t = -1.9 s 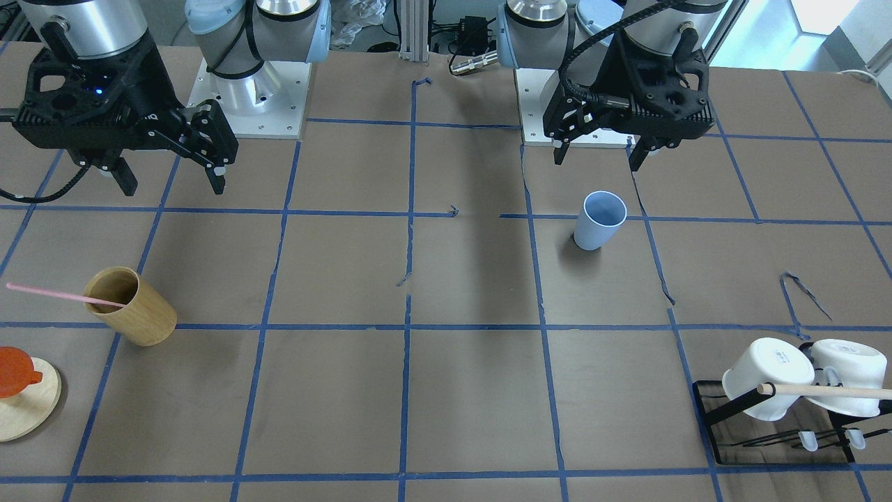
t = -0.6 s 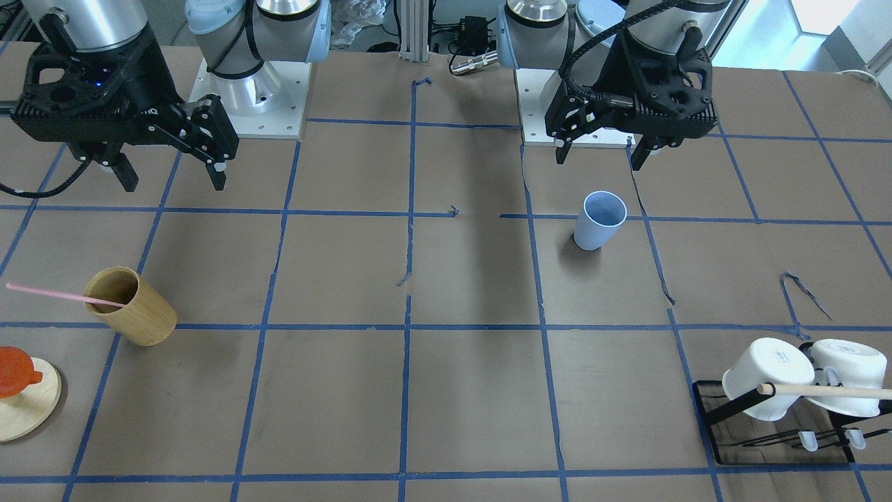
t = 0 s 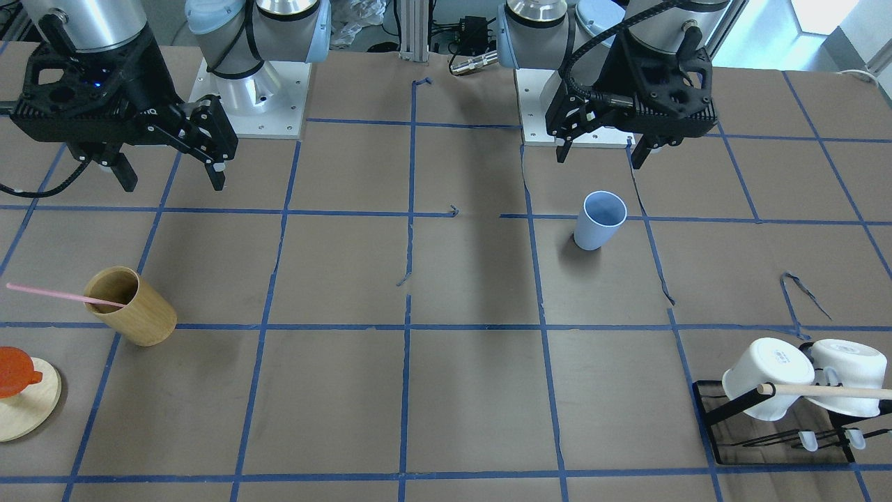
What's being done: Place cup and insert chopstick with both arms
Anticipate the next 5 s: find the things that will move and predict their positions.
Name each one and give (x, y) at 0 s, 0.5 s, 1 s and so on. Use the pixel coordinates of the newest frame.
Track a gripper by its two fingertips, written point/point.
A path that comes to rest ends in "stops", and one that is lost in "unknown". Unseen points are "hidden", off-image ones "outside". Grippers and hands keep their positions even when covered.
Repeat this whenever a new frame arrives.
light blue cup: (599, 220) (599, 220) (599, 220) (599, 220) (599, 220) (599, 220) (591, 221) (541, 222) (491, 224) (448, 220) (418, 207)
robot's left gripper: (631, 163)/(563, 158) (631, 162)/(563, 157) (629, 163)/(561, 158) (613, 189)/(555, 186) (611, 207)/(561, 205) (601, 204)/(561, 200) (584, 211)/(581, 210) (562, 228)/(559, 228) (453, 210)/(451, 210) (404, 187)/(402, 187) (403, 195)/(397, 193)
robot's right gripper: (218, 187)/(137, 187) (217, 187)/(137, 187) (217, 187)/(137, 188) (216, 188)/(135, 189) (190, 188)/(105, 200) (141, 200)/(60, 231) (106, 226)/(34, 266) (83, 239)/(27, 289) (68, 246)/(20, 299) (60, 255)/(21, 311) (58, 266)/(24, 321)

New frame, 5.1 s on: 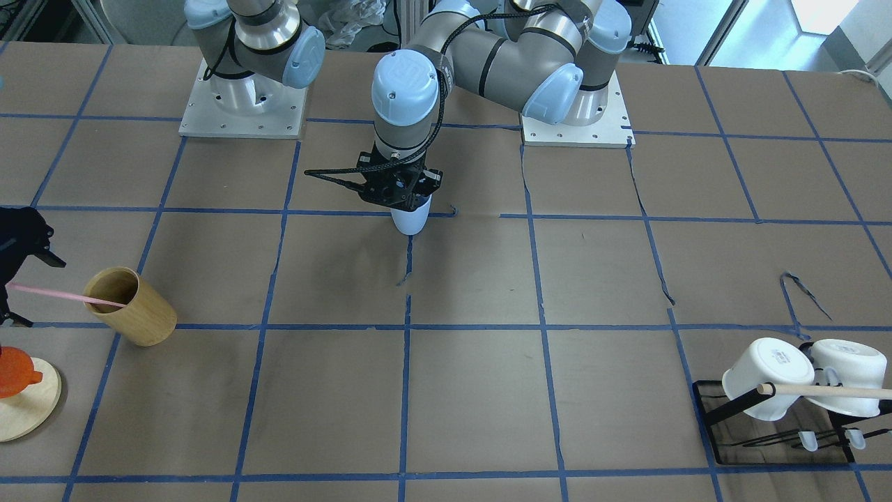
pink chopstick: (75, 297) (75, 297) (79, 293) (83, 287) (81, 279) (77, 267) (86, 242) (191, 213) (288, 186) (356, 168) (387, 150)
robot's left gripper: (409, 197)/(391, 193) (446, 201)/(394, 191) (533, 174)/(472, 168) (606, 179)/(538, 178) (616, 180)/(547, 180) stops
robot's right gripper: (58, 268)/(25, 323) (50, 270)/(22, 317) (43, 281)/(34, 297) (50, 276)/(44, 287) (52, 270)/(49, 275) (37, 255)/(33, 261) (16, 211)/(11, 216) (90, 169)/(84, 174) (286, 142)/(280, 145) (369, 108)/(364, 110) (382, 102)/(377, 103)

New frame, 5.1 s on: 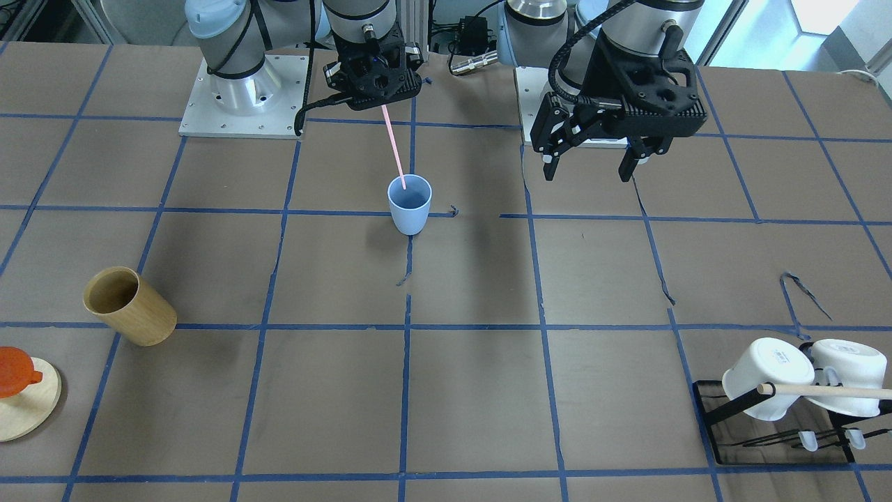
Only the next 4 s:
pink chopstick: (393, 145) (399, 153) (399, 163) (399, 172) (399, 181) (395, 176) stops
robot's right gripper: (383, 101)/(378, 102) (388, 106)/(382, 107) (394, 134)/(389, 135) (395, 151)/(390, 152) (405, 156)/(390, 160) (411, 160)/(356, 175) (315, 186)/(241, 196) (242, 181)/(164, 185) (231, 160)/(154, 161)

